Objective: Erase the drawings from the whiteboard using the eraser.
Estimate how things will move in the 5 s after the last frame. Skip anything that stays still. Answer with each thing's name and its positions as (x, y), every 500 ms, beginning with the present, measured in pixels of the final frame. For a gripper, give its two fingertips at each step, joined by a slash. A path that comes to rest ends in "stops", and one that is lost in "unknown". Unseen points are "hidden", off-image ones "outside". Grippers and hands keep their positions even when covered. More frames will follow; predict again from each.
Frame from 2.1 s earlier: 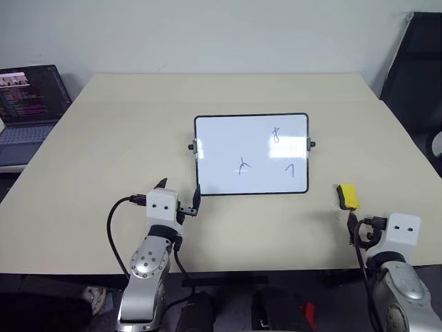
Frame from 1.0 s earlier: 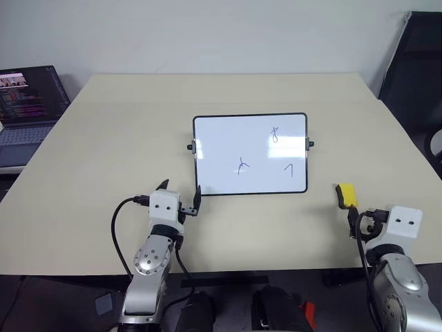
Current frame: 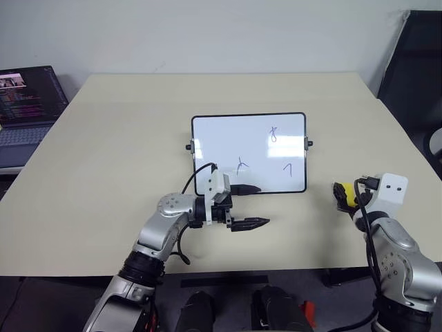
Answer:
yellow and black eraser: (346, 196) (346, 196) (346, 196) (346, 196) (347, 195) (342, 179) (312, 159) (293, 155) (292, 169) (300, 183) (302, 174)
left gripper: (261, 190)/(270, 220) (263, 187)/(270, 218) (261, 187)/(269, 218) (259, 187)/(267, 218) (260, 185)/(268, 216) (252, 171)/(264, 199) (251, 168)/(263, 195) (252, 168)/(264, 195) (251, 166)/(264, 194) stops
right gripper: (335, 183)/(368, 190) (331, 179)/(364, 186) (331, 188)/(363, 192) (333, 189)/(362, 192) (340, 192)/(356, 192) (334, 175)/(351, 174) (303, 155)/(321, 154) (284, 153)/(301, 150) (284, 169)/(299, 164) (292, 185)/(307, 179) (292, 175)/(308, 170)

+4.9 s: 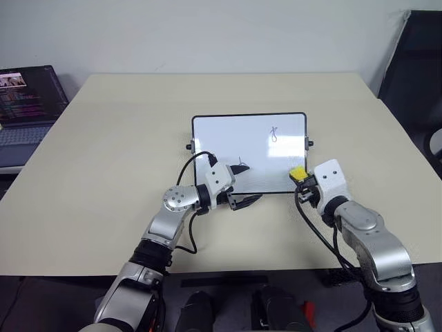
yellow and black eraser: (302, 178) (286, 156) (265, 132) (273, 134) (276, 139) (281, 126) (279, 154) (282, 140) (278, 128) (276, 131) (278, 141)
left gripper: (249, 167)/(262, 194) (246, 153)/(258, 180) (241, 137)/(254, 165) (242, 140)/(258, 166) (242, 142)/(258, 167) (242, 142)/(258, 168) (236, 142)/(253, 167) (237, 142)/(254, 167) (240, 140)/(256, 165) (238, 143)/(255, 167) (238, 144)/(255, 168)
right gripper: (293, 179)/(309, 174) (277, 157)/(292, 151) (258, 135)/(271, 127) (265, 136)/(279, 129) (268, 141)/(282, 134) (274, 128)/(287, 121) (271, 156)/(285, 149) (274, 141)/(288, 135) (270, 129)/(285, 123) (267, 132)/(282, 126) (269, 142)/(284, 136)

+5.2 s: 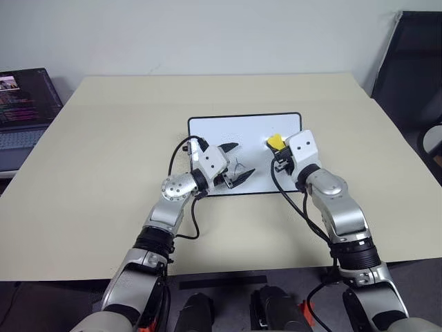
yellow and black eraser: (278, 145) (282, 143) (271, 143) (256, 149) (247, 164) (251, 165) (256, 162) (259, 166) (257, 169) (252, 162) (266, 153)
left gripper: (238, 144)/(256, 169) (228, 160)/(246, 183) (215, 170)/(236, 192) (208, 168)/(229, 188) (202, 163)/(223, 184) (201, 163)/(222, 183) (201, 162)/(222, 182) (202, 160)/(223, 181) (203, 160)/(224, 181) (203, 160)/(224, 181) (212, 158)/(232, 179)
right gripper: (269, 146)/(285, 140) (272, 144)/(288, 138) (261, 145)/(277, 139) (247, 151)/(262, 144) (240, 167)/(253, 158) (244, 168)/(257, 159) (250, 165)/(263, 156) (253, 170)/(265, 161) (250, 173)/(263, 164) (245, 165)/(258, 156) (258, 156)/(272, 148)

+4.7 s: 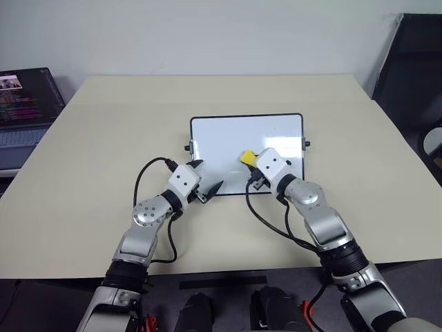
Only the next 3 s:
yellow and black eraser: (252, 161) (276, 148) (332, 155) (346, 175) (345, 184) (343, 190) (343, 194)
left gripper: (204, 160)/(224, 181) (218, 156)/(238, 178) (255, 161)/(270, 188) (274, 180)/(280, 212) (275, 183)/(279, 217) (272, 181)/(276, 213) (268, 177)/(274, 209)
right gripper: (245, 165)/(258, 156) (266, 150)/(282, 143) (323, 157)/(339, 151) (337, 174)/(354, 171) (334, 181)/(354, 179) (332, 184)/(355, 184) (330, 187)/(359, 187)

